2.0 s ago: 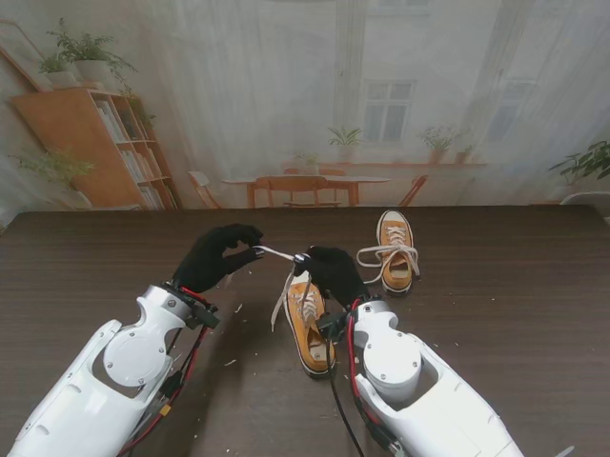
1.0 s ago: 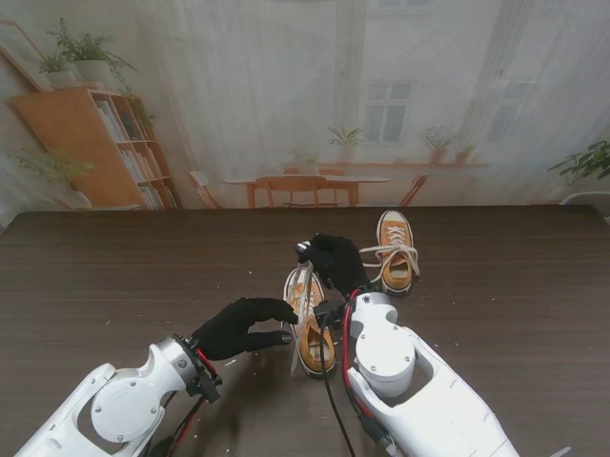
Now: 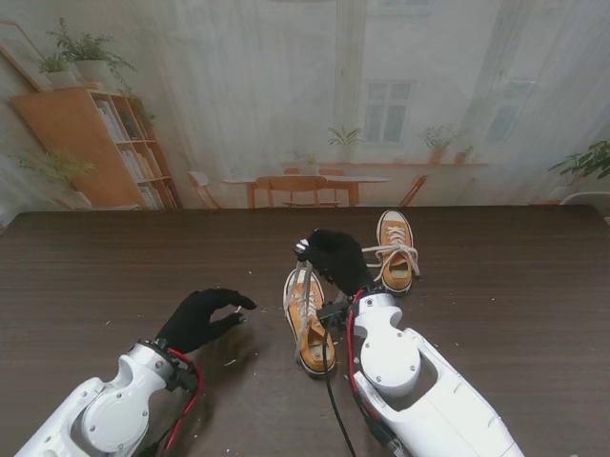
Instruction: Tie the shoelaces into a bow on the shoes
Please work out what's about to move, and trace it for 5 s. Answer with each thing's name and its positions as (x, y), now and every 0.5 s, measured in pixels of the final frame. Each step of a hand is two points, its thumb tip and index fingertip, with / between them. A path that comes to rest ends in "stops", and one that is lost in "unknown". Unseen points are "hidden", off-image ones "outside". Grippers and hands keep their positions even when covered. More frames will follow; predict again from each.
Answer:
white shoelace: (301, 303) (304, 307) (305, 307) (305, 307) (303, 307) (305, 303) (309, 300) (314, 298) (314, 300) stops
left robot hand: (244, 318)/(255, 307) (277, 311)/(284, 294) (292, 316)/(299, 296) (303, 321)/(312, 299) (298, 330)/(305, 305) (302, 325)/(303, 312) (303, 315)/(309, 306) (300, 306)/(314, 297) (294, 310)/(311, 303) (304, 315)/(310, 309) (307, 310)/(306, 301)
right robot hand: (296, 248)/(300, 258) (289, 255)/(294, 264) (291, 257)/(296, 265) (293, 258)/(297, 267) (293, 260)/(298, 268) (300, 250)/(301, 262) (308, 245)/(309, 257) (317, 242)/(317, 255) (317, 245)/(317, 258) stops

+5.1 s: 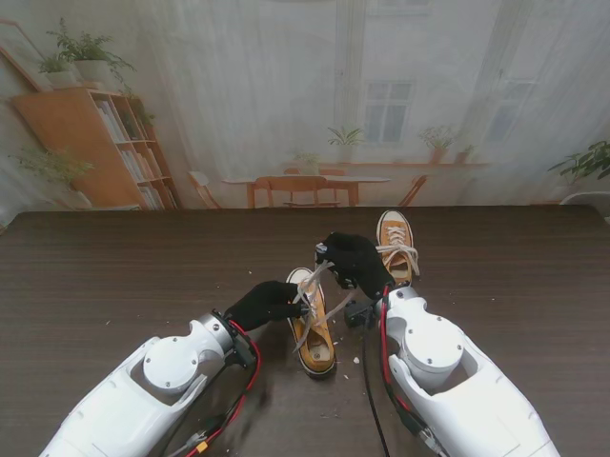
left robot hand: (308, 309)/(306, 300) (313, 303)/(319, 310) (305, 298)/(314, 309) (295, 292)/(308, 308) (286, 286)/(302, 307) (281, 282)/(302, 304) (276, 278)/(302, 301) (273, 274)/(300, 299) (268, 271)/(295, 299) (257, 267)/(289, 293) (255, 266)/(287, 291)
right robot hand: (319, 248)/(318, 261) (316, 252)/(317, 265) (311, 259)/(313, 271) (306, 266)/(310, 277) (301, 274)/(306, 283) (303, 273)/(307, 283) (307, 272)/(309, 283) (311, 275)/(312, 281) (319, 286)/(320, 277) (328, 283)/(328, 276) (335, 286)/(334, 279)

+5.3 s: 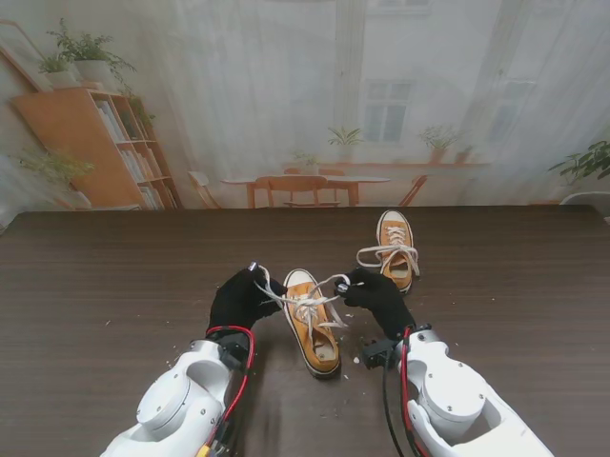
white shoelace: (304, 300) (304, 298) (303, 301) (307, 306) (311, 310) (315, 312) stops
left robot hand: (254, 266)/(285, 290) (249, 266)/(275, 278) (235, 267)/(267, 291) (220, 276)/(249, 303) (216, 282)/(244, 309) (218, 286)/(244, 313) (219, 289)/(245, 316) (219, 289)/(245, 316) (218, 290)/(242, 315) (212, 292)/(227, 311) (206, 294)/(212, 306)
right robot hand: (339, 288)/(338, 282) (347, 288)/(345, 280) (353, 290)/(356, 284) (369, 297)/(375, 291) (382, 301)/(389, 296) (394, 304)/(403, 300) (404, 305)/(415, 302) (409, 304)/(419, 301) (413, 307)/(423, 303) (417, 307)/(427, 302) (421, 307)/(430, 301)

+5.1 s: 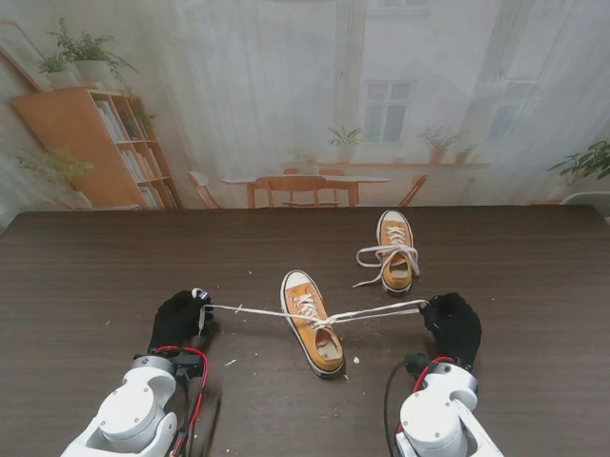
white shoelace: (318, 313) (302, 312) (295, 323) (293, 327) (293, 327) (292, 327) (292, 327) (292, 327) (291, 327) (292, 324) (294, 322)
left robot hand: (205, 294)/(210, 306) (179, 287)/(170, 283) (174, 299)/(159, 303) (187, 303)/(178, 305) (212, 305)/(204, 301) (227, 303)/(217, 299) (232, 302)/(227, 301) (235, 302)/(239, 304) stops
right robot hand: (421, 307)/(431, 301) (420, 304)/(426, 295) (389, 319)/(388, 305) (366, 326)/(361, 311) (348, 330)/(344, 317) (338, 330)/(337, 319) (337, 330)/(338, 320) (339, 334)/(337, 321) (327, 332)/(327, 320) (327, 316)/(331, 307) (328, 308)/(332, 299)

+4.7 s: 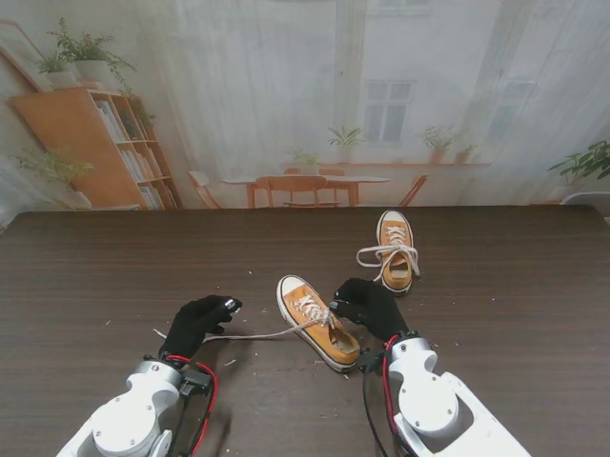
left robot hand: (234, 303)/(239, 305) (234, 303)/(242, 304) (250, 314)/(255, 300) (269, 325)/(270, 299) (298, 342)/(293, 313) (301, 337)/(295, 311) (303, 329)/(298, 306) (306, 327)/(303, 312) (300, 319)/(296, 304) (295, 308)/(289, 296) (285, 300)/(279, 292)
right robot hand: (331, 306)/(335, 297) (325, 309)/(330, 301) (315, 321)/(319, 311) (313, 327)/(317, 317) (319, 327)/(324, 317) (322, 329)/(327, 320) (324, 332)/(330, 322) (326, 335)/(332, 325) (327, 336)/(333, 326) stops

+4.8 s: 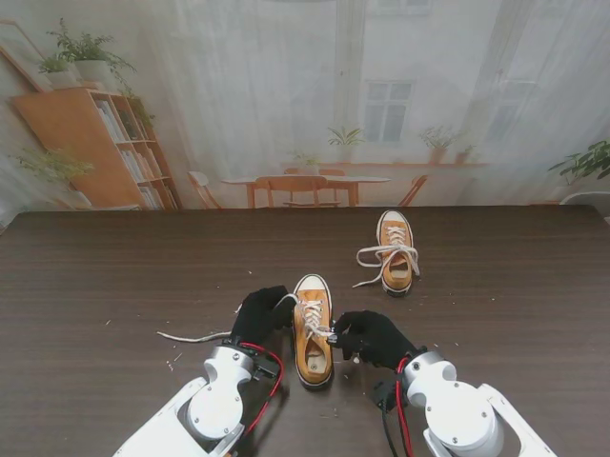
white shoelace: (296, 325) (300, 322) (303, 322) (306, 323) (307, 322) (306, 321) (304, 319) (305, 315) (307, 311) stops
left robot hand: (294, 302)/(287, 294) (277, 298)/(271, 289) (271, 298)/(264, 288) (265, 298)/(257, 288) (264, 295)/(253, 284) (264, 289)/(249, 276) (261, 284)/(243, 269) (263, 287)/(249, 271) (276, 296)/(283, 274) (297, 310)/(310, 287) (307, 317)/(321, 293)
right robot hand: (329, 339)/(335, 329) (334, 331)/(339, 323) (343, 329)/(348, 321) (352, 328)/(357, 320) (360, 331)/(355, 324) (368, 341)/(353, 336) (374, 349)/(359, 343) (361, 337)/(338, 302) (342, 313)/(328, 283) (336, 315)/(324, 284) (335, 315)/(326, 285)

